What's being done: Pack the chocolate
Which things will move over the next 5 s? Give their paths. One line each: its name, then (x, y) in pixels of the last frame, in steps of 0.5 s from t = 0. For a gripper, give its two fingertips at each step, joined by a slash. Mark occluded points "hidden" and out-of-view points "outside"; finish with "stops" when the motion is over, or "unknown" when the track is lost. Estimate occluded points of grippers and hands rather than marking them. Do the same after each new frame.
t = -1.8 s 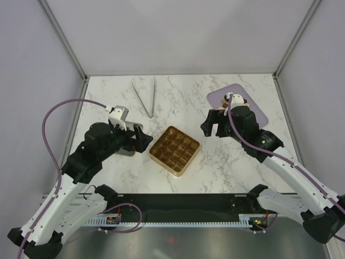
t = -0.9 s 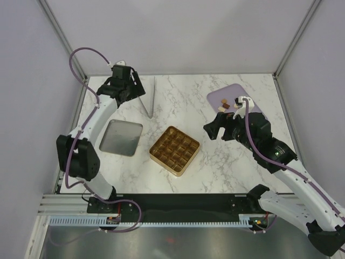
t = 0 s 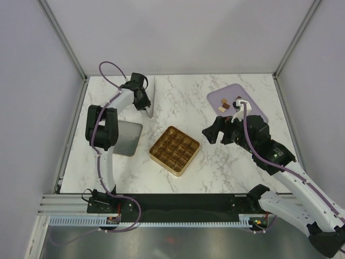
metal tongs: (147, 98) (160, 95) (176, 96) (181, 97) (181, 97) (181, 97) (181, 97) (181, 96) (182, 96) stops
robot's left gripper: (145, 109)/(149, 107) (161, 109)/(163, 108) (174, 110)/(176, 109) (174, 107)/(185, 102) (148, 111)/(163, 106) (139, 128)/(154, 128) (136, 136)/(151, 137) (134, 135)/(150, 136) (133, 135)/(149, 136) (132, 134)/(148, 135) (130, 135)/(147, 135)
robot's right gripper: (203, 130)/(219, 128) (204, 130)/(220, 127) (205, 130)/(221, 127) (202, 120)/(220, 119) (184, 95)/(202, 95) (175, 106)/(191, 105) (176, 104)/(191, 103) (176, 100)/(191, 99) (177, 97)/(190, 96) (179, 99)/(192, 97) (180, 99)/(191, 97)

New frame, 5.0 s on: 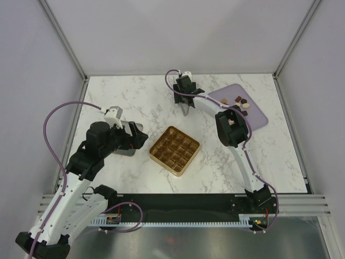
metal tongs: (184, 96) (189, 90) (202, 105) (225, 116) (242, 125) (242, 128) (240, 129) (239, 131) (235, 128) (218, 129) (196, 134)
robot's right gripper: (180, 99)/(191, 97) (184, 92)/(195, 90) (200, 109)/(211, 107) (234, 114)/(245, 114) (238, 134)/(248, 135) (234, 136)/(244, 137) (233, 138)/(242, 139) (234, 137)/(241, 138) (236, 131)/(242, 131) (212, 132)/(217, 131) (193, 137)/(198, 136)

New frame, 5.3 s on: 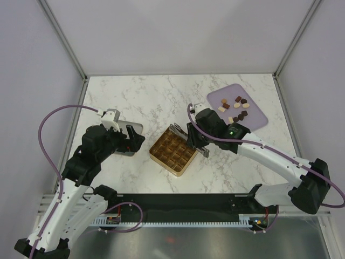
metal tongs: (189, 140) (188, 141) (187, 140) (203, 127) (232, 123) (236, 126) (235, 128) (233, 130) (232, 131) (227, 129) (209, 132)
robot's right gripper: (188, 143)/(193, 141) (186, 144)/(192, 142) (185, 143)/(192, 141) (195, 129)/(203, 127) (229, 129)/(237, 129) (231, 134)/(239, 135) (230, 134)/(238, 134) (228, 134)/(236, 135) (229, 135)/(235, 135) (230, 130)/(235, 130) (206, 135)/(210, 134)

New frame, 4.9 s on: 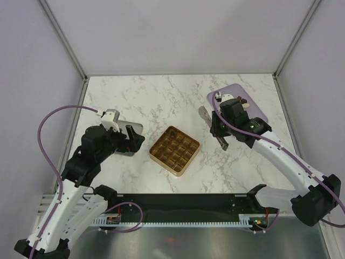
metal tongs: (213, 128) (196, 142) (191, 147) (192, 143) (197, 130) (234, 111) (239, 119) (239, 122) (239, 124) (240, 126) (232, 121)
robot's right gripper: (211, 130)/(216, 130) (194, 145)/(199, 143) (191, 150)/(196, 148) (191, 150)/(198, 146) (195, 131)/(203, 128) (230, 116)/(238, 117) (234, 127)/(243, 128) (234, 129)/(243, 130) (236, 129)/(244, 130) (238, 131)/(244, 132) (231, 127)/(236, 127)

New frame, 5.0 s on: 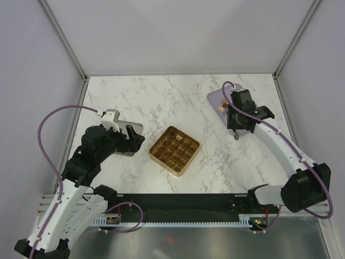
metal tongs: (232, 121) (206, 136) (202, 146) (201, 149) (202, 146) (228, 121) (236, 119) (240, 122) (238, 122) (237, 124) (226, 126)
dark round chocolate: hidden (187, 127) (189, 133) (189, 138) (187, 142) stops
dark oval chocolate: hidden (240, 117) (240, 117) (240, 117) (240, 117) hidden hidden hidden hidden hidden (216, 115)
robot's right gripper: (229, 126)/(234, 126) (201, 139)/(206, 137) (201, 150)/(205, 148) (199, 152)/(204, 149) (199, 150)/(206, 147) (223, 123)/(231, 122) (239, 126)/(249, 127) (237, 127)/(246, 128) (234, 126)/(241, 127) (234, 126)/(240, 127) (224, 127)/(230, 127)

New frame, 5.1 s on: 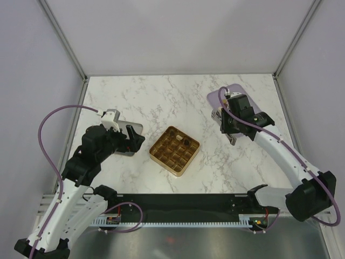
metal tongs: (224, 127) (217, 147) (216, 153) (215, 151) (216, 139) (228, 115) (229, 115) (227, 116) (228, 116) (221, 119) (204, 126)
dark oval chocolate: (216, 115) (201, 135) (197, 143) (195, 145) (194, 148) stops
white rectangular chocolate: (222, 109) (222, 109) (222, 109) (222, 109) (222, 109) hidden (222, 109) (222, 109) (222, 108) (213, 109) (191, 114)
robot's right gripper: (222, 129)/(227, 128) (215, 148)/(220, 147) (214, 156)/(218, 155) (213, 155)/(219, 154) (213, 141)/(220, 140) (225, 121)/(233, 121) (226, 120)/(235, 120) (224, 120)/(232, 121) (226, 120)/(231, 121) (220, 120)/(225, 119) (192, 138)/(197, 136)

